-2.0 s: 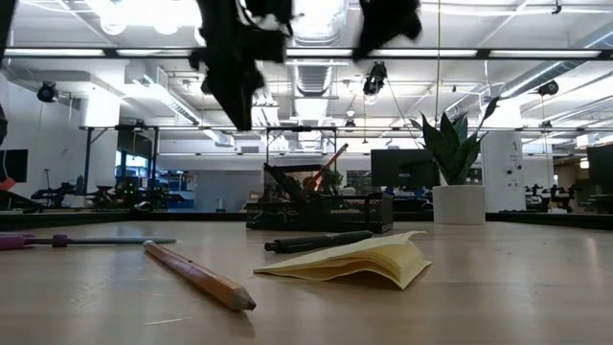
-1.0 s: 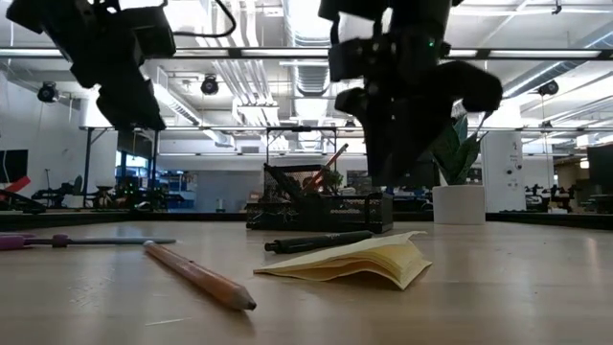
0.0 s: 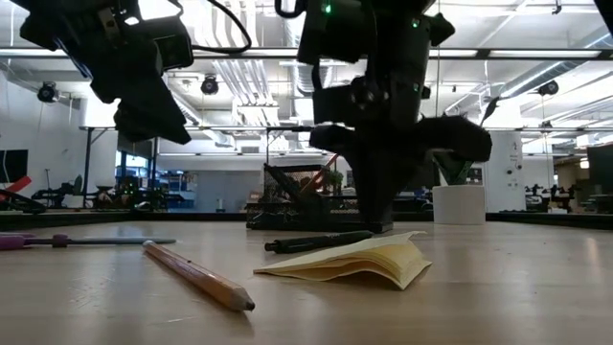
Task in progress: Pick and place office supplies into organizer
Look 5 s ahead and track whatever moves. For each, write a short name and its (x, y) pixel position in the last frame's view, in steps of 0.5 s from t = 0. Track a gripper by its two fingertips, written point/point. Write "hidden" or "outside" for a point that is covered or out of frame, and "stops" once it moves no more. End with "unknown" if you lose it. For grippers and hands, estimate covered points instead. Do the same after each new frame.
black pen: (320, 241) (320, 241) (320, 241) (320, 241) (320, 241) (317, 236) (311, 223) (306, 218) (302, 218) (299, 218) (295, 220)
robot's left gripper: (187, 133)/(184, 119) (189, 134)/(185, 120) (188, 135)/(185, 122) (188, 136)/(185, 122) (189, 134)/(186, 121) (191, 135)/(188, 122) (191, 135)/(188, 122) (218, 136)/(212, 122) (239, 176)/(235, 167) (256, 193)/(257, 186) (249, 212)/(250, 207)
robot's right gripper: (370, 226)/(368, 226) (364, 227)/(363, 226) (363, 226)/(360, 225) (376, 229)/(362, 225) (371, 229)/(366, 227) (370, 233)/(366, 231) (378, 243)/(377, 243) (374, 244)/(374, 244) (373, 244)/(373, 244) (365, 243)/(364, 243) (363, 243)/(363, 243)

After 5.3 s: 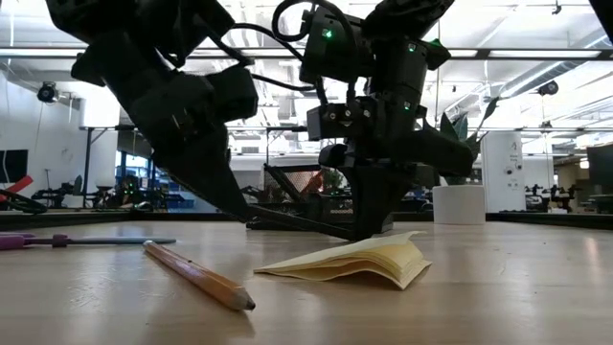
black pen: (293, 220) (270, 180) (247, 139) (238, 107) (261, 130) (285, 154) (294, 176) (293, 185) stops
yellow sticky note pad: (351, 259) (351, 259) (351, 259) (351, 259) (351, 259) (351, 259) (351, 259) (351, 259) (351, 260) (362, 267) (354, 267)
robot's left gripper: (249, 214)/(249, 212) (227, 218)/(227, 218) (202, 119)/(201, 118) (199, 90)/(197, 91) (247, 102)/(244, 104) (268, 129)/(264, 131) (275, 110)/(268, 117) (219, 95)/(216, 88) (218, 58)/(205, 29) (248, 137)/(233, 107) (262, 198)/(250, 167)
robot's right gripper: (362, 243)/(362, 243) (336, 208)/(336, 208) (335, 75)/(335, 75) (392, 90)/(392, 90) (397, 82)/(397, 82) (398, 77)/(398, 77) (401, 76)/(401, 76) (424, 135)/(424, 135) (409, 171)/(404, 197) (392, 228)/(393, 254) (383, 244)/(384, 258)

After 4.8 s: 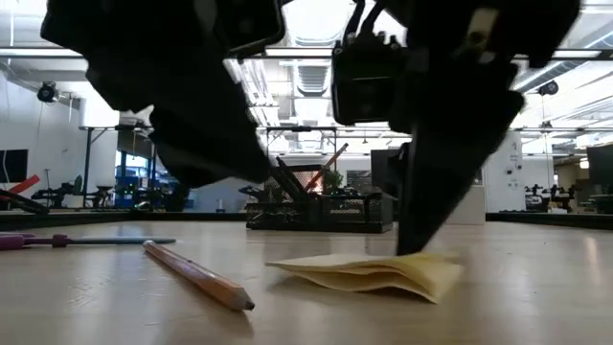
yellow sticky note pad: (374, 273) (324, 258) (317, 252) (316, 250) (313, 247) (310, 240) (365, 157) (359, 152) (348, 182) (348, 202) (358, 212)
robot's left gripper: (268, 163)/(255, 125) (243, 248)/(236, 237) (266, 252)/(267, 248) (255, 262)/(254, 260) (254, 265)/(253, 264) (262, 236)/(263, 232) (275, 42)/(275, 18) (256, 40)/(256, 18) (249, 39)/(248, 16) (245, 36)/(243, 11) (237, 36)/(234, 10)
robot's right gripper: (412, 243)/(404, 262) (344, 233)/(354, 245) (340, 213)/(348, 231) (351, 238)/(362, 244) (331, 244)/(338, 257) (319, 234)/(319, 235) (368, 149)/(368, 149) (359, 144)/(359, 144) (349, 174)/(349, 174) (342, 188)/(344, 189) (370, 193)/(389, 195)

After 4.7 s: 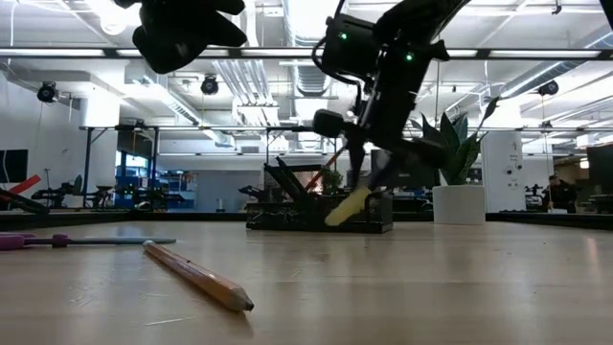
black pen: (293, 185) (303, 185) (306, 185) hidden hidden (306, 185) stops
yellow sticky note pad: (348, 206) (365, 216) (372, 220) stops
orange pencil: (198, 275) (198, 275) (198, 275) (198, 275) (227, 264) (256, 253) stops
black mesh desk organizer: (319, 203) (328, 203) stops
robot's left gripper: (243, 34)/(241, 9) (215, 59)/(211, 34) (68, 141)/(47, 121) (31, 130)/outside outside (0, 107)/outside (36, 95)/outside (25, 116)/outside (83, 116)/(63, 92) (107, 128)/(94, 107) (116, 130)/(106, 110)
robot's right gripper: (352, 192)/(362, 195) (357, 159)/(370, 162) (339, 137)/(336, 149) (248, 204)/(288, 212) (239, 299)/(282, 285) (353, 261)/(358, 246) (358, 170)/(358, 169) (365, 115)/(365, 115) (364, 195)/(365, 197) (362, 227)/(363, 226) (356, 240)/(357, 239)

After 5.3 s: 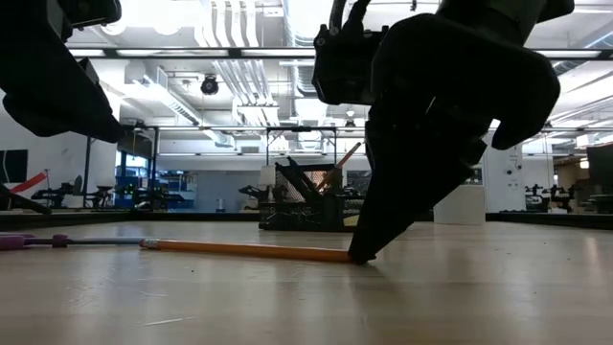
orange pencil: (259, 250) (245, 248) (244, 243) (242, 242) (238, 242) (238, 242) (244, 162) (262, 108) (275, 140) (285, 159) (287, 170)
robot's left gripper: (119, 130)/(108, 111) (123, 131)/(113, 112) (118, 140)/(101, 129) (141, 192)/(124, 192) (136, 244)/(114, 249) (133, 240)/(131, 240) (178, 109)/(177, 110) (225, 73)/(224, 74) (249, 99)/(248, 100) (256, 126)/(255, 126) (260, 124)/(254, 127)
robot's right gripper: (357, 261)/(358, 260) (360, 265)/(360, 265) (363, 275)/(363, 275) (361, 275)/(361, 275) (355, 271)/(355, 271) (353, 262)/(353, 262) (410, 132)/(412, 133) (434, 105)/(436, 104) (427, 122)/(430, 121) (409, 126)/(412, 125) (406, 126)/(408, 126)

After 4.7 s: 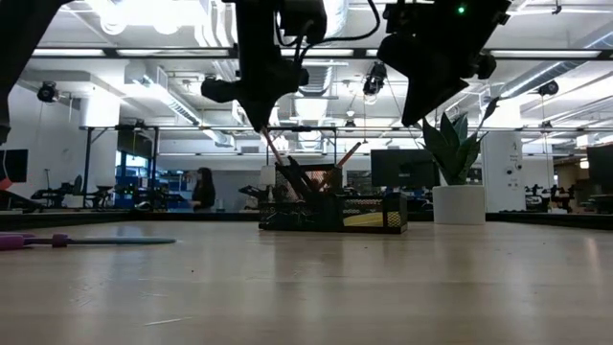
purple-handled scissors: (65, 241) (65, 241) (65, 241) (65, 241) (65, 241) (65, 241) (65, 241) (65, 240) (67, 239) (94, 199) (168, 125)
robot's left gripper: (258, 125)/(255, 126) (259, 116)/(252, 120) (233, 67)/(232, 66) (157, 103)/(153, 97) (43, 124)/(38, 114) outside outside outside outside (10, 211)/(5, 212) (104, 130)/(101, 132)
robot's right gripper: (406, 125)/(408, 125) (404, 128)/(405, 128) (354, 133)/(356, 134) (308, 125)/(309, 126) (242, 141)/(243, 143) (232, 134)/(233, 135) (251, 152)/(252, 154) (252, 153)/(252, 154) (253, 154)/(253, 155) (255, 157)/(256, 158) (285, 104)/(286, 104)

